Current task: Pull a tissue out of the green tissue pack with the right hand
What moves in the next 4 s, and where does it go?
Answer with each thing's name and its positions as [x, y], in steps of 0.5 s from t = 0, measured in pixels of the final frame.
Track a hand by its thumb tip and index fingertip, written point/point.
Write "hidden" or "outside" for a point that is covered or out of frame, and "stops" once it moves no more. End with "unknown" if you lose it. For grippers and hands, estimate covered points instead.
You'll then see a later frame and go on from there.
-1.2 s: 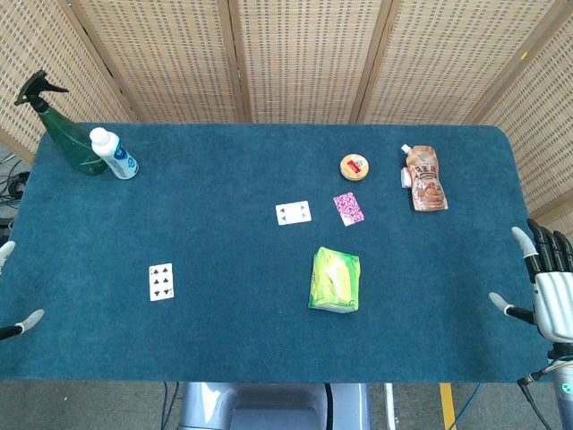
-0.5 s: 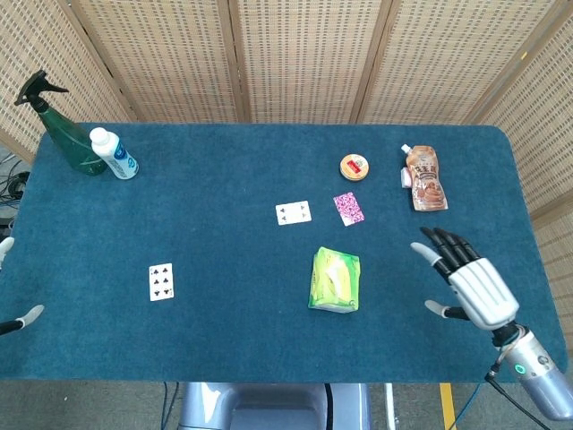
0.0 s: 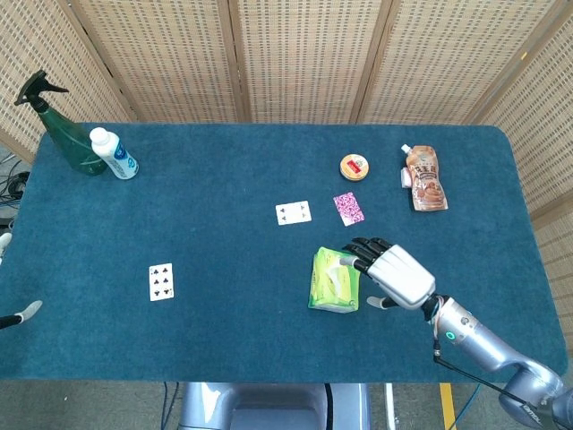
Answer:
white tissue: [336, 276] [336, 276] hidden hidden [340, 254] [341, 183] [325, 176] [335, 210] [341, 217]
left robot hand: [40, 303]/[10, 235] [39, 299]/[9, 232] [39, 299]/[8, 230] [39, 299]/[9, 231] [40, 299]/[9, 231] [41, 297]/[10, 229] [40, 293]/[10, 226] [46, 293]/[19, 227] [46, 296]/[20, 228]
right robot hand: [369, 300]/[341, 261] [337, 286]/[315, 269] [331, 283]/[314, 278] [330, 274]/[323, 274] [340, 241]/[335, 234] [348, 162]/[344, 150] [336, 164]/[330, 152] [350, 210]/[341, 194] [380, 234]/[355, 184]

